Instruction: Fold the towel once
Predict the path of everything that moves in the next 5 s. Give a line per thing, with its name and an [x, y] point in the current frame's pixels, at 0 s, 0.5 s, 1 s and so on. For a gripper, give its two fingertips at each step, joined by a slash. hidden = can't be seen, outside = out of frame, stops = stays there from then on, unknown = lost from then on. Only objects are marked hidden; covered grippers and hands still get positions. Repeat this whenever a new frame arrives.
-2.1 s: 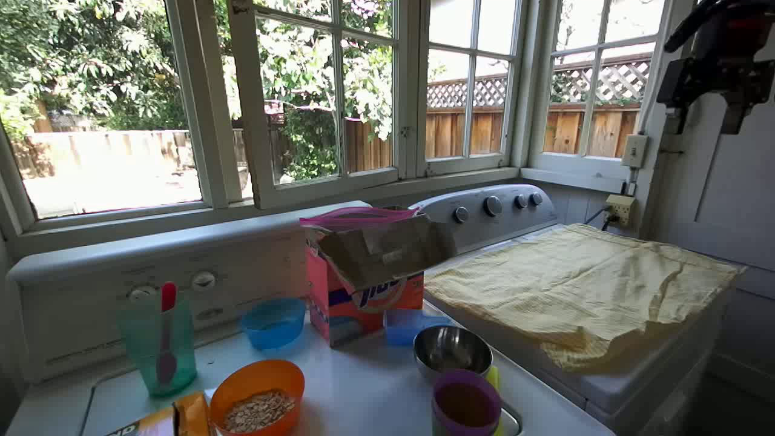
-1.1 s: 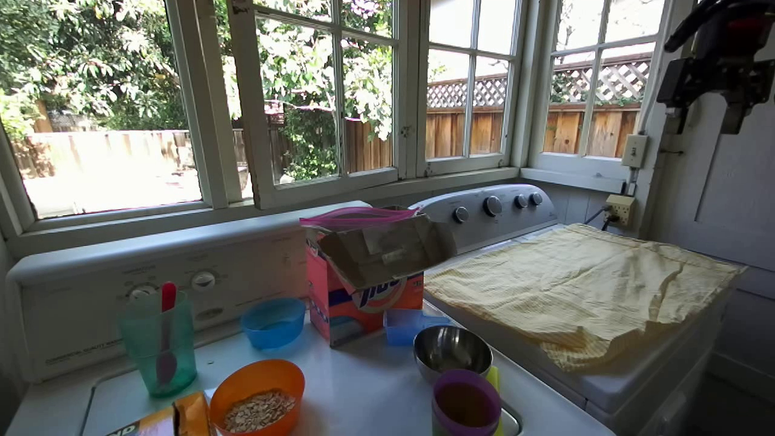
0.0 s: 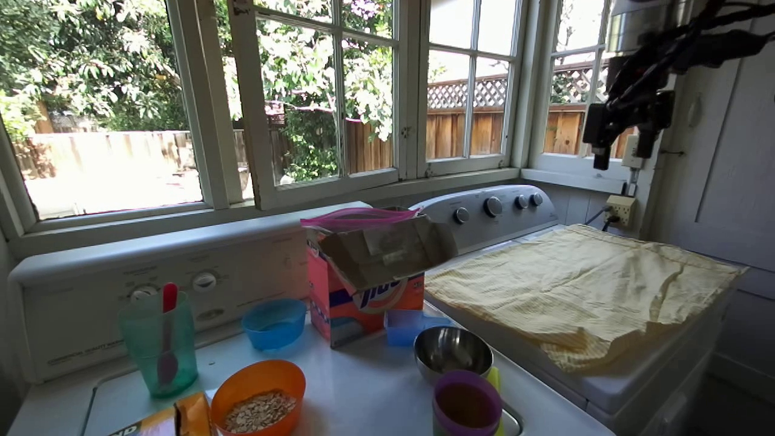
gripper: [640, 157]/[601, 169] [591, 174]/[556, 190] [579, 183]/[546, 199] [538, 224]/[511, 241] [519, 246]/[492, 264] [512, 245]/[486, 265] [497, 265]/[470, 286] [493, 277]/[467, 298] [490, 289]/[465, 311] [491, 295]/[471, 316] [478, 303]/[471, 310]

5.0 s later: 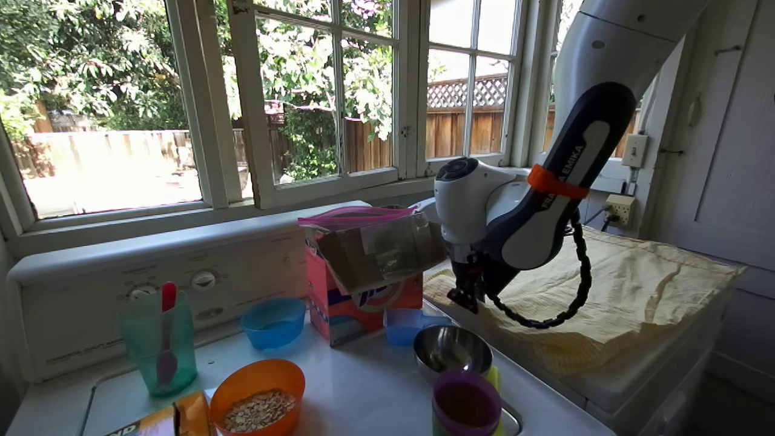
yellow striped towel: [578, 286] [578, 287] [576, 291] [554, 293] [546, 275] [547, 249] [555, 245] [564, 247] [574, 249] [579, 255] [583, 266]
gripper: [478, 303]/[471, 310] [475, 282]/[475, 283] [472, 253]/[471, 254] [451, 219]/[451, 219] [453, 195]/[453, 195] [504, 149]/[503, 149] [559, 136]/[558, 136] [584, 144]/[584, 144] [583, 145]/[582, 146] [599, 153]/[598, 153] [592, 187]/[592, 187]

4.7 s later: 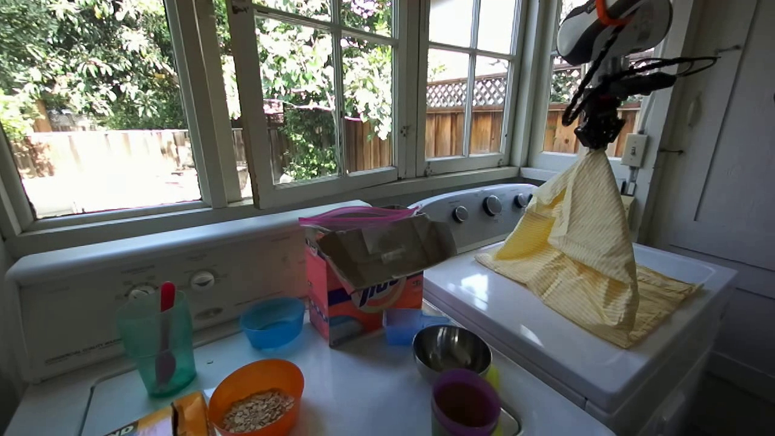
yellow striped towel: [581, 258] [584, 270] [584, 277] [585, 280] stops
gripper: [599, 164]/[598, 164] [590, 194]/[589, 195] [585, 210]/[584, 210] [590, 224]/[589, 224] [593, 227]/[589, 229] [612, 193]/[590, 199] [619, 186]/[583, 196] [605, 201]/[571, 211] [587, 229]/[554, 240] [583, 242]/[551, 253] [575, 249]/[554, 257]

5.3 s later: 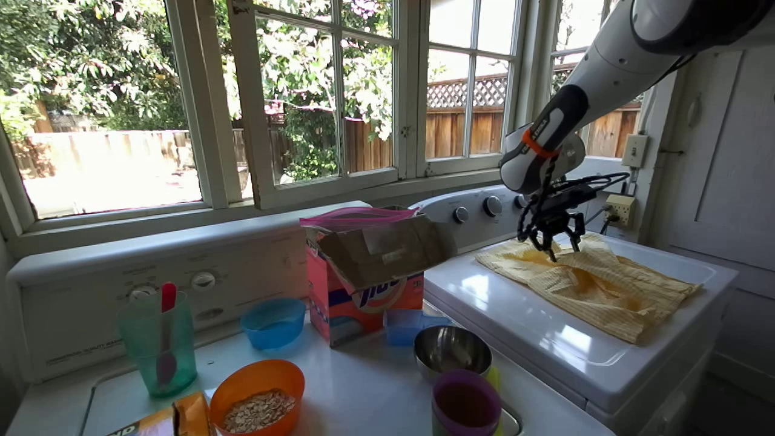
gripper: [576, 252]/[555, 260] [573, 255]/[566, 258] [585, 242]/[584, 242] [628, 232]/[628, 232] [665, 248]/[665, 248] [689, 256]/[689, 256] [693, 253]/[680, 256] [667, 211]/[632, 220] [625, 214]/[587, 219] [596, 222]/[560, 220] [586, 232]/[550, 225]

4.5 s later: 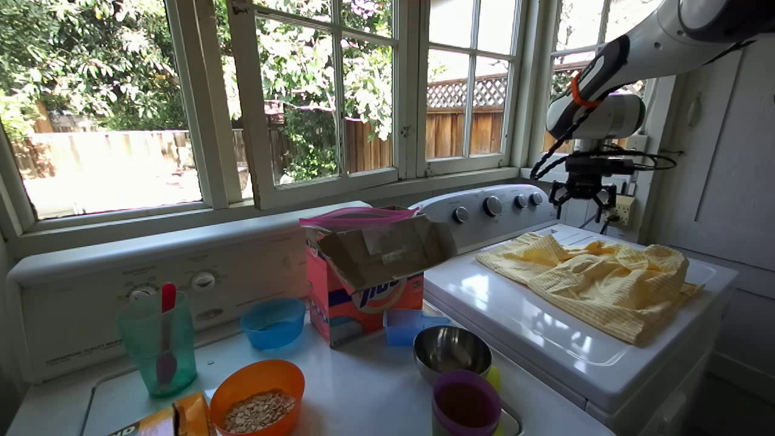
gripper: [596, 222]/[560, 220] [585, 233]/[549, 226] [583, 240]/[552, 227] [582, 238]/[552, 225] [581, 246]/[553, 233] [568, 250]/[551, 240] [569, 249]/[552, 239] [574, 244]/[558, 235] [573, 252]/[557, 243] [573, 257]/[555, 247] [563, 254]/[556, 250]

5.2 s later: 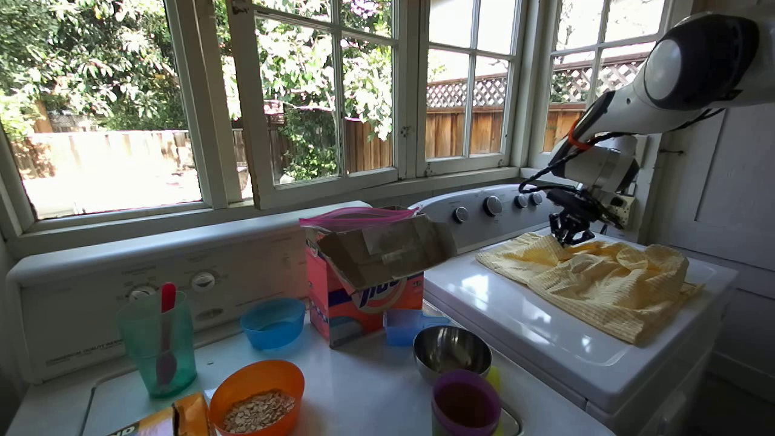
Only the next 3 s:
gripper: [560, 253]/[556, 251] [554, 223]/[553, 222] [542, 203]/[542, 203] [543, 218]/[543, 218] [549, 221]/[540, 214] [569, 199]/[543, 186] [599, 181]/[562, 174]

